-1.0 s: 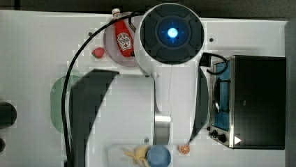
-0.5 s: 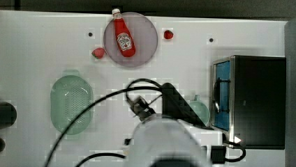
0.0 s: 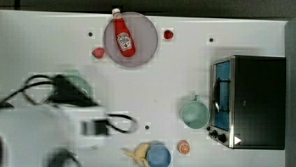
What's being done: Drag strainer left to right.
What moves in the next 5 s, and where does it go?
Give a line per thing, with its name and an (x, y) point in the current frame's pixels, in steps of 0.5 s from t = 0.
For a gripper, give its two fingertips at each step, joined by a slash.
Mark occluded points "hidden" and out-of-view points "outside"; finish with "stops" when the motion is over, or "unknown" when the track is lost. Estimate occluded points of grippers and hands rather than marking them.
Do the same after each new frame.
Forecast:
green oval strainer: (72, 105) (72, 105) (72, 105) (72, 105) (72, 105) (78, 104) (90, 104) (102, 103) (120, 102) (140, 102) (153, 102)
gripper: (97, 126)/(71, 104) (47, 129)/(31, 109) (53, 120)/(49, 98) (65, 119)/(64, 99) (78, 119)/(78, 100) (86, 113)/(86, 95) (101, 112)/(103, 94) (114, 111)/(115, 93) (136, 108)/(137, 90) (151, 109)/(152, 91) (167, 110)/(167, 92)

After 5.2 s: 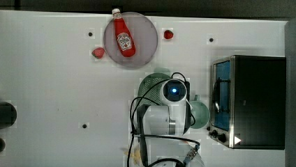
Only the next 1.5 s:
gripper: (169, 110)/(170, 92) (165, 111)/(162, 92) (156, 108)/(146, 83) (170, 148)/(150, 117)

